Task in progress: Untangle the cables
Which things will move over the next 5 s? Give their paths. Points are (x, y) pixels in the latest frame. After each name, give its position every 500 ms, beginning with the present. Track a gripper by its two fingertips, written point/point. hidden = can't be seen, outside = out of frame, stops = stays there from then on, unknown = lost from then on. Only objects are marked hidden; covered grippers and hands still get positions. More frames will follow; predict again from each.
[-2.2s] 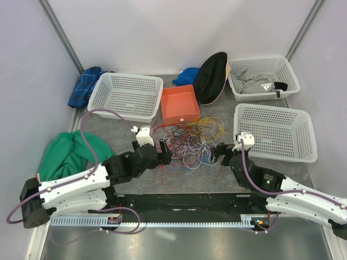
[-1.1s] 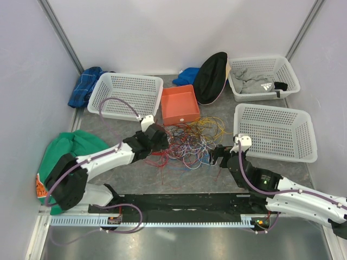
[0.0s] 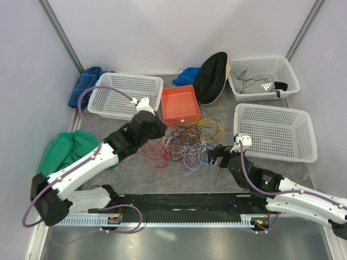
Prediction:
thin pink wire: (191, 144) (191, 144) (191, 144) (200, 136) (208, 128) (214, 123) (211, 121) (203, 118) (192, 111) (171, 83) (160, 57)
long dark red cable: (170, 141) (169, 134) (171, 135) (170, 138) (169, 141) stops
robot's left gripper: (166, 126)/(166, 126) (174, 120)/(174, 120) (176, 126)/(176, 126) (174, 128)/(174, 128) (161, 124)/(170, 125) (159, 126)/(173, 130) (178, 123)/(192, 135) (183, 119)/(184, 120) (182, 96)/(182, 96) (172, 69)/(172, 69) (155, 38)/(155, 38)
robot's right gripper: (208, 150)/(225, 149) (200, 141)/(216, 138) (181, 140)/(191, 133) (185, 131)/(185, 131) (230, 110)/(230, 110) (228, 111)/(228, 111) (223, 109)/(223, 109) (225, 112)/(225, 112) (218, 118)/(231, 115) (209, 125)/(227, 121) (215, 125)/(234, 122)

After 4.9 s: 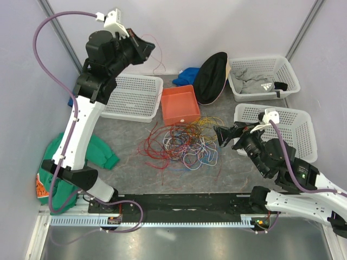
thin pink wire: (158, 58) (173, 48) (173, 39) (179, 54) (183, 78) (183, 99) (179, 107) stops
long dark red cable: (169, 141) (169, 141) (169, 141) (169, 141) (169, 141) (169, 141) (169, 141) (169, 141) (169, 141) (170, 140) (169, 130)
robot's left gripper: (154, 45)/(154, 45) (165, 17)/(165, 17) (166, 0)/(166, 0) (169, 10)/(169, 10) (179, 74)/(179, 74) (178, 89)/(180, 88) (166, 88)/(182, 84) (158, 142)/(175, 142) (158, 154)/(173, 155) (167, 145)/(167, 145) (166, 119)/(166, 119)
robot's right gripper: (214, 125)/(233, 122) (217, 127)/(236, 123) (222, 128)/(241, 125) (221, 129)/(240, 126) (222, 130)/(242, 128) (222, 132)/(241, 129) (220, 133)/(239, 130) (212, 139)/(231, 136) (208, 140)/(226, 138) (208, 141)/(226, 139) (203, 140)/(220, 137)

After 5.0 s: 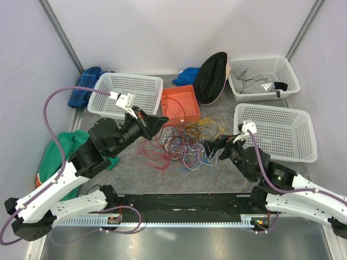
long dark red cable: (169, 129) (168, 123) (168, 105) (168, 88) (172, 85) (181, 88) (178, 79) (182, 54) (189, 46) (190, 53) (185, 74)
robot's left gripper: (168, 117)/(168, 117) (169, 110)/(169, 110) (151, 51)/(151, 51) (160, 34)/(160, 34) (157, 38)/(157, 38) (157, 69)/(157, 69) (174, 77)/(174, 77) (175, 26)/(175, 26) outside (181, 3)/(181, 3) (185, 60)/(185, 60)
robot's right gripper: (202, 140)/(218, 136) (189, 131)/(205, 129) (191, 127)/(207, 124) (177, 134)/(192, 128) (183, 129)/(183, 129) (205, 77)/(205, 77) (192, 67)/(192, 67) (199, 30)/(199, 30) (210, 17)/(210, 17) (210, 24)/(210, 24) (198, 62)/(198, 62)

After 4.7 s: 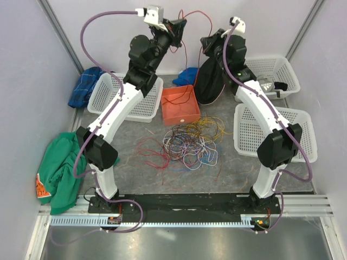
long dark red cable: (189, 58) (182, 88) (177, 88) (176, 85) (175, 88) (174, 96) (174, 99) (178, 99) (180, 100) (182, 97) (184, 95)
robot's left gripper: (185, 19)/(185, 19) (179, 71)/(179, 71) (165, 59)/(165, 59) (164, 71)/(164, 71) (163, 74)/(163, 74) (164, 76)/(164, 76) (164, 76)/(164, 76) (182, 71)/(182, 71) (186, 85)/(186, 85) (185, 63)/(185, 63) (197, 56)/(197, 56)
robot's right gripper: (204, 39)/(204, 39) (194, 73)/(194, 73) (190, 79)/(190, 79) (188, 66)/(188, 66) (186, 70)/(186, 70) (182, 83)/(188, 83) (188, 80)/(198, 82) (203, 91)/(213, 93) (209, 99)/(218, 101) (211, 105)/(219, 107) (213, 104)/(222, 106)

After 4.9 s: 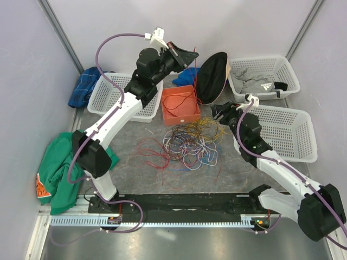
long dark red cable: (184, 94) (182, 98) (181, 102) stops
robot's left gripper: (197, 54)/(197, 54) (182, 72)/(182, 72) (177, 81)/(177, 81) (182, 104)/(182, 104) (188, 100)/(188, 100) (195, 110)/(195, 110) (188, 88)/(188, 88) (183, 82)/(183, 82) (180, 86)/(180, 86) (175, 91)/(175, 91) (169, 93)/(180, 94)
robot's right gripper: (212, 104)/(221, 107) (215, 111)/(224, 113) (213, 112)/(222, 114) (213, 112)/(221, 115) (213, 113)/(221, 115) (213, 113)/(222, 115) (214, 113)/(223, 115) (213, 114)/(221, 117) (212, 116)/(220, 118) stops

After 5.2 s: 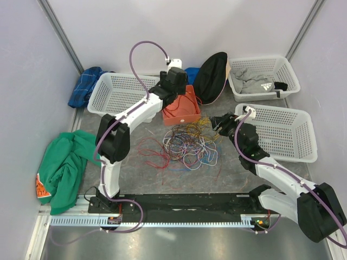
bright red cable: (156, 155) (156, 155) (156, 155) (156, 155) (156, 155) (160, 139) (162, 103) (169, 89) (179, 80) (183, 79) (184, 84)
robot's left gripper: (168, 86)/(181, 87) (185, 91)/(194, 91) (166, 122)/(178, 123) (145, 156)/(159, 153) (149, 167)/(159, 160) (160, 146)/(160, 146) (162, 86)/(162, 86) (176, 55)/(176, 55) (183, 55)/(183, 55) (184, 61)/(184, 61) (171, 99)/(171, 99)
robot's right gripper: (211, 117)/(219, 119) (211, 117)/(219, 119) (207, 124)/(215, 126) (211, 129)/(220, 129) (212, 134)/(220, 134) (212, 134)/(221, 134) (210, 133)/(218, 132) (200, 126)/(207, 123) (191, 108)/(200, 105) (192, 102)/(192, 102) (211, 71)/(211, 71)

